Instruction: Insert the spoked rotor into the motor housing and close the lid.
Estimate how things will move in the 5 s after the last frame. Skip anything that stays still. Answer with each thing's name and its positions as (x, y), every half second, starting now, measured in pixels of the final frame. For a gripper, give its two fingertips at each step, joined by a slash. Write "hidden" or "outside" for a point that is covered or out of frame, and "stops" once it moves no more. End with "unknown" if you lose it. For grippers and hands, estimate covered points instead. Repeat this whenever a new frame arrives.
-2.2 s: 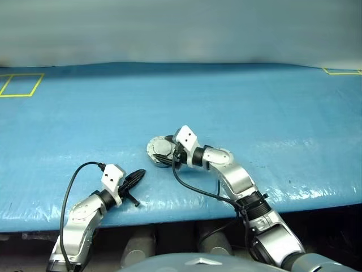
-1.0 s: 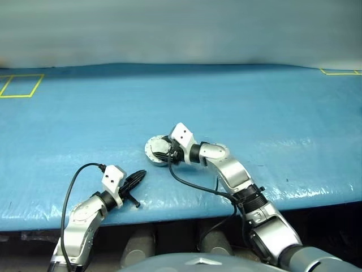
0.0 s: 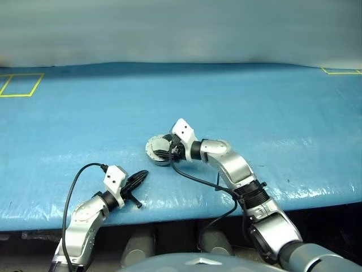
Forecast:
left gripper: (147, 171)/(148, 172) (147, 171)/(148, 172) (147, 171)/(148, 172) (147, 171)/(148, 172) (148, 171)/(149, 173) (144, 160)/(146, 162) (145, 149)/(146, 151) (150, 143)/(152, 145) (149, 145)/(150, 148) (149, 148)/(150, 151) (150, 150)/(151, 153)
right gripper: (153, 151)/(162, 137) (154, 152)/(163, 137) (154, 153)/(163, 137) (154, 153)/(162, 138) (153, 152)/(162, 137) (154, 153)/(163, 137) (154, 153)/(163, 138) (154, 153)/(163, 138) (155, 150)/(167, 136) (161, 146)/(172, 138) (170, 143)/(174, 147)

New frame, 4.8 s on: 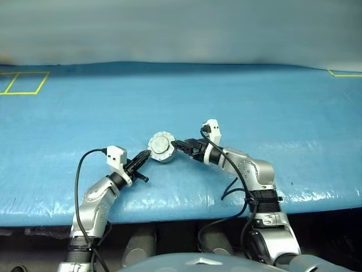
round silver lid: (162, 145) (161, 146) (159, 143) (154, 132) (149, 121) (143, 135) (137, 143) (104, 141) (73, 121) (94, 105) (100, 110)
round metal motor housing: (163, 149) (162, 149) (159, 145) (155, 135) (150, 125) (143, 137) (137, 145) (105, 144) (75, 126) (96, 109) (101, 114)
left gripper: (149, 150)/(150, 152) (149, 151)/(150, 153) (147, 149)/(148, 152) (145, 143)/(146, 148) (143, 137)/(144, 143) (144, 133)/(144, 141) (140, 131)/(141, 140) (104, 131)/(107, 139) (72, 112)/(75, 123) (92, 97)/(94, 109) (89, 104)/(91, 119)
right gripper: (171, 142)/(176, 144) (169, 144)/(173, 148) (168, 141)/(170, 145) (165, 130)/(167, 136) (163, 118)/(164, 126) (156, 131)/(158, 137) (154, 133)/(156, 138) (159, 128)/(162, 133) (155, 133)/(162, 137) (156, 135)/(165, 135) (158, 133)/(169, 133)

